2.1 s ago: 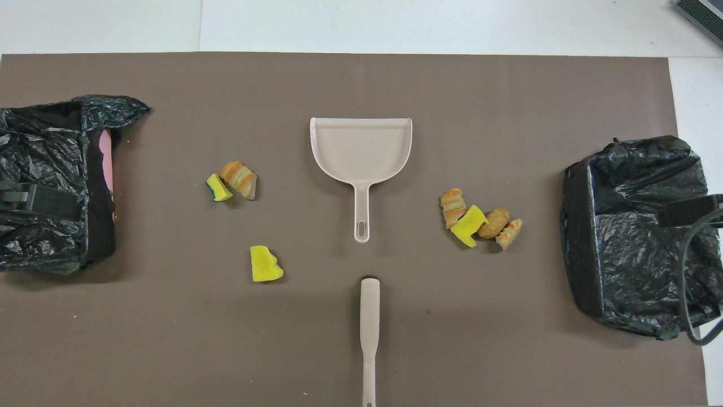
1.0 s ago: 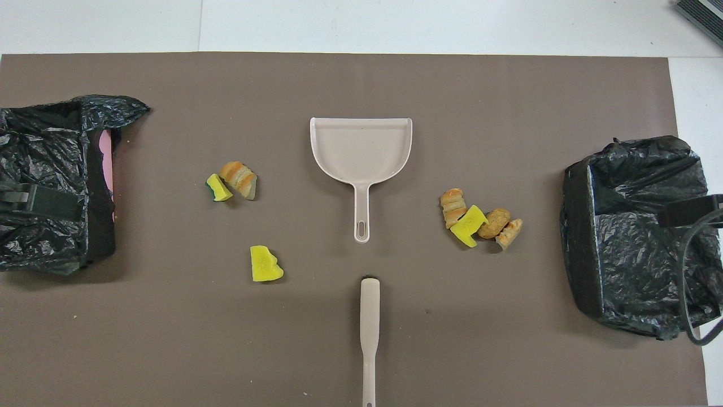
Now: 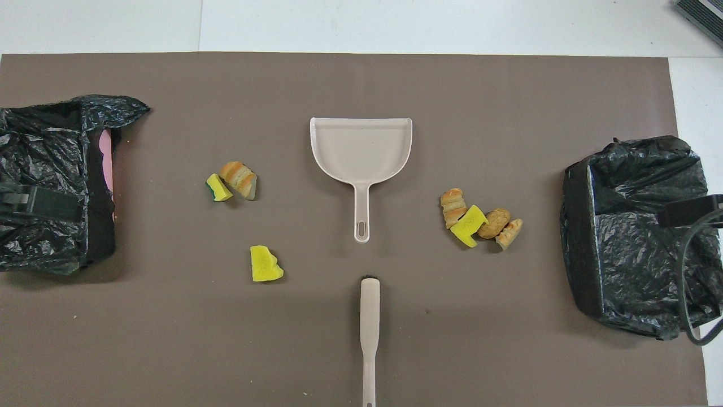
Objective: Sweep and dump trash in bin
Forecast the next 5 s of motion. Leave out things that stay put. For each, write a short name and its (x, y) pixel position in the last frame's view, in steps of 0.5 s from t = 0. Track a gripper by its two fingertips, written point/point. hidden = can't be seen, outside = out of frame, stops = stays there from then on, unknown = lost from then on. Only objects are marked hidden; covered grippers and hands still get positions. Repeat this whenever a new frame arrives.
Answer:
robot's left gripper: (73, 213)/(0, 208) (75, 214)/(2, 209) (81, 215)/(8, 210) (154, 247)/(88, 232) (273, 303)/(215, 284) (345, 343)/(294, 324) (377, 372)/(332, 358) (385, 373)/(341, 363) (387, 385)/(343, 375) (381, 386)/(347, 380) (369, 383)/(357, 381)
robot's right gripper: outside/(665, 217) outside/(665, 218) outside/(664, 218) outside/(660, 219) outside/(654, 219) outside/(654, 220) (718, 215)/(648, 221) (688, 207)/(622, 214) (587, 176)/(531, 177) (520, 164)/(471, 163) (499, 169)/(451, 166)

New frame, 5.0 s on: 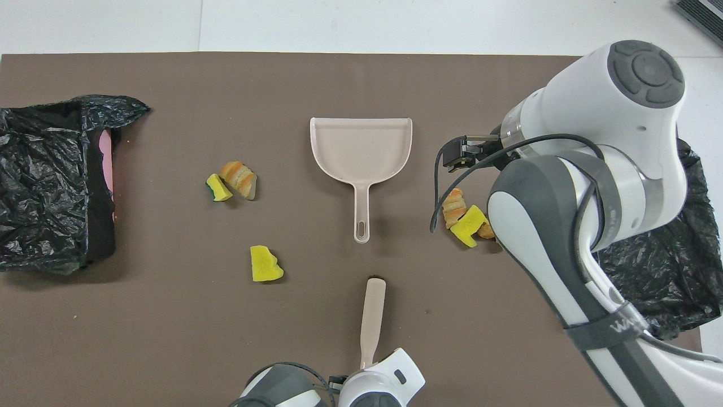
beige dustpan: (361, 164) (361, 164) (361, 164) (361, 164) (361, 164) (362, 164) (362, 164) (363, 164) (363, 157) (359, 183) (364, 206)
beige hand brush: (369, 343) (348, 334) (283, 273) (188, 208) (174, 192) (174, 189) (188, 198) (202, 208) (233, 230) (225, 243) (225, 258)
small yellow-green sponge piece: (218, 188) (218, 188) (218, 188) (218, 188) (218, 188) (218, 188) (229, 190) (239, 193) (273, 215) (264, 223) (254, 235)
striped croissant piece: (239, 180) (239, 180) (239, 180) (239, 180) (239, 180) (240, 180) (246, 180) (254, 181) (288, 200) (288, 208) (284, 225)
robot's left gripper: (370, 383)/(357, 381) (358, 376)/(345, 375) (282, 307)/(267, 305) (181, 244)/(167, 241) (165, 224)/(153, 220) (164, 220)/(152, 216) (166, 230)/(154, 225) (190, 236)/(179, 231) (223, 260)/(212, 254) (217, 273)/(204, 271) (226, 291)/(213, 291)
robot's right gripper: (499, 169)/(451, 166) (499, 167)/(451, 165) (493, 165)/(446, 162) (435, 174)/(389, 167) (390, 182)/(348, 178) (380, 192)/(339, 191) (378, 200)/(339, 200) (370, 202)/(356, 202) (394, 189)/(382, 195) (407, 198)/(402, 211) (413, 202)/(412, 215)

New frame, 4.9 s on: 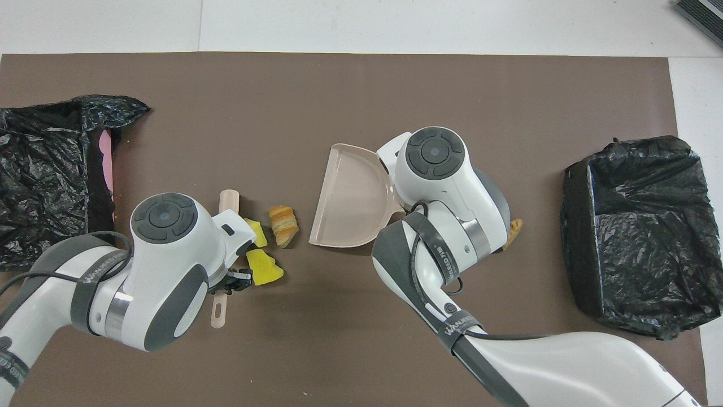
beige dustpan: (365, 203) (362, 213) (363, 214) (364, 214) (366, 216) (371, 227) (368, 239) (373, 248) stops
beige hand brush: (224, 258) (230, 258) (277, 259) (307, 248) (302, 260) (274, 288) (265, 300) (285, 285) (311, 274) (325, 259) (327, 239)
small yellow-green sponge piece: (254, 233) (253, 241) hidden (342, 182) (354, 174) (360, 183) (358, 196) (362, 205) stops
striped croissant piece: (284, 225) (285, 225) (300, 223) (346, 201) (361, 195) (367, 204) (363, 218) (367, 226) stops
large yellow-green sponge piece: (264, 267) (266, 269) (291, 282) hidden hidden hidden (294, 270) (311, 268) hidden hidden (340, 224)
robot's left gripper: (227, 286)/(214, 286) (235, 286)/(223, 288) (288, 287)/(277, 289) (323, 276)/(311, 279) (319, 282)/(307, 286) (296, 312)/(285, 319) (293, 318)/(284, 328) (313, 301)/(305, 310) (329, 290)/(320, 298) (368, 270)/(359, 278) (362, 248)/(352, 257)
robot's right gripper: (414, 199)/(411, 213) (412, 208)/(410, 222) (413, 210)/(412, 223) (414, 210)/(412, 224) (414, 210)/(412, 224) (423, 216)/(423, 230) (422, 227)/(423, 241) (426, 234)/(427, 248) stops

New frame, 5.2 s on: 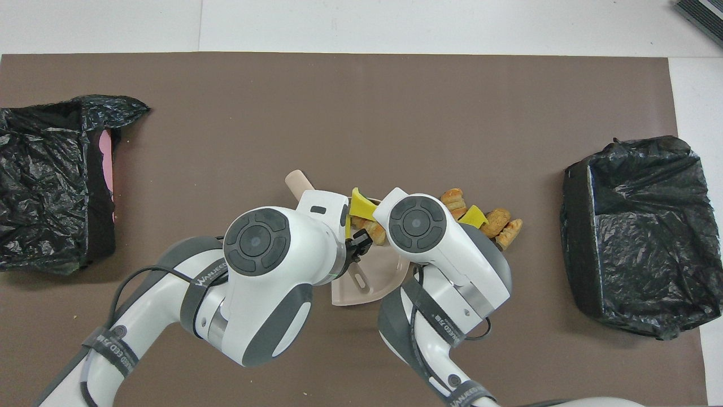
beige dustpan: (374, 250) (375, 244) (380, 235) (424, 205) (486, 172) (605, 189) (713, 248) (722, 267) hidden hidden hidden
beige hand brush: (328, 231) (302, 247) (308, 258) (316, 245) (300, 266) (333, 330) (345, 352) stops
small yellow-green sponge piece: (363, 205) (368, 197) (376, 190) (427, 156) (498, 120) (615, 133) (708, 188) (708, 214) (706, 222) (699, 222) (699, 230)
striped croissant piece: (368, 227) (372, 220) (379, 214) (425, 182) (491, 150) (605, 166) (704, 224) (709, 247) (709, 254) (703, 251) (702, 259)
large yellow-green sponge piece: (340, 224) (338, 220) (344, 209) (392, 179) (457, 145) (569, 165) (668, 227) (674, 254) (675, 262) (663, 264) (647, 271)
robot's left gripper: (353, 255)/(343, 263) (312, 276)/(300, 278) (309, 287)/(297, 286) (325, 287)/(313, 285) (301, 300)/(287, 298) (336, 365)/(323, 364) (351, 393)/(338, 393) (361, 392)/(332, 391) (342, 319)/(292, 315) (192, 231)/(129, 225) (75, 182)/(5, 179)
robot's right gripper: (429, 236)/(430, 250) (430, 234)/(430, 248) (434, 237)/(431, 251) (484, 210)/(481, 225) (552, 187)/(546, 203) (682, 198)/(677, 216) outside outside outside outside outside

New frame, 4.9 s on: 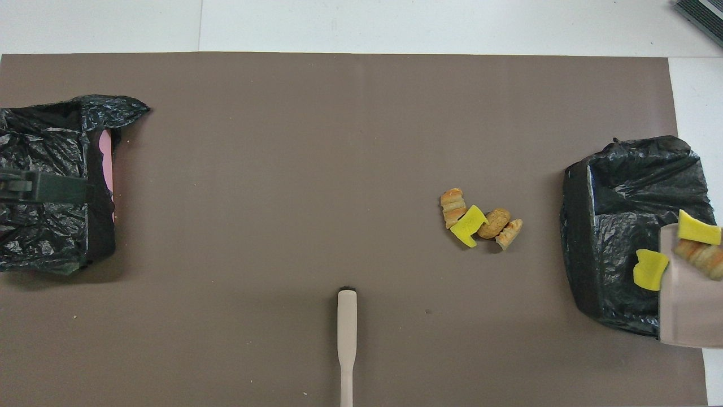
beige dustpan: hidden hidden (719, 301) hidden (663, 259) (545, 192) (439, 169) (376, 162) (342, 159) (336, 166) (336, 169)
small yellow-green sponge piece: (699, 228) (691, 231) (619, 201) (611, 182) (609, 182) hidden (609, 182) stops
striped croissant piece: (703, 258) (695, 261) (632, 233) (615, 211) stops
large yellow-green sponge piece: (650, 269) (640, 276) (630, 275) (630, 275) (630, 275) hidden (630, 275) stops
robot's left gripper: (85, 191)/(14, 187) (68, 187)/outside (58, 186)/outside (68, 189)/outside (72, 191)/outside (72, 191)/outside (73, 191)/outside (75, 192)/(2, 185) (77, 193)/(4, 186) (93, 184)/(20, 174) (134, 160)/(68, 150)
robot's right gripper: outside outside outside outside outside (580, 242)/(564, 248) (453, 222)/(438, 223) (360, 205)/(346, 203) (341, 209)/(328, 207) (341, 217)/(327, 216) (361, 226)/(319, 227)

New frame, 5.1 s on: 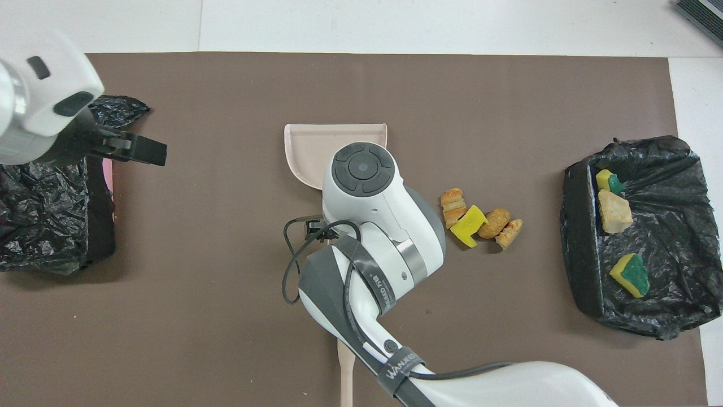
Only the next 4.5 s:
beige dustpan: (336, 170) (336, 170) (336, 170) (336, 170) (336, 170) (335, 169) (332, 180) (330, 211) (335, 219) (342, 222)
beige hand brush: (347, 354) (347, 354) (347, 354) (347, 354) (347, 354) (350, 351) (387, 326) (462, 278) (522, 250) (541, 249)
robot's left gripper: (157, 156)/(94, 145) (249, 157)/(199, 150) (326, 179)/(281, 173) (351, 201)/(309, 196) (351, 203)/(316, 200) (339, 200)/(325, 198) (314, 217)/(300, 209) (296, 238)/(287, 225) (296, 245)/(289, 232) (300, 241)/(295, 227)
robot's right gripper: (366, 231)/(322, 235) (391, 293)/(343, 302) (371, 355)/(326, 363) (371, 383)/(328, 391) (367, 398)/(326, 405) (355, 399)/(343, 401) (390, 368)/(377, 370) (470, 315)/(457, 317) (537, 283)/(523, 284) (565, 284)/(551, 286)

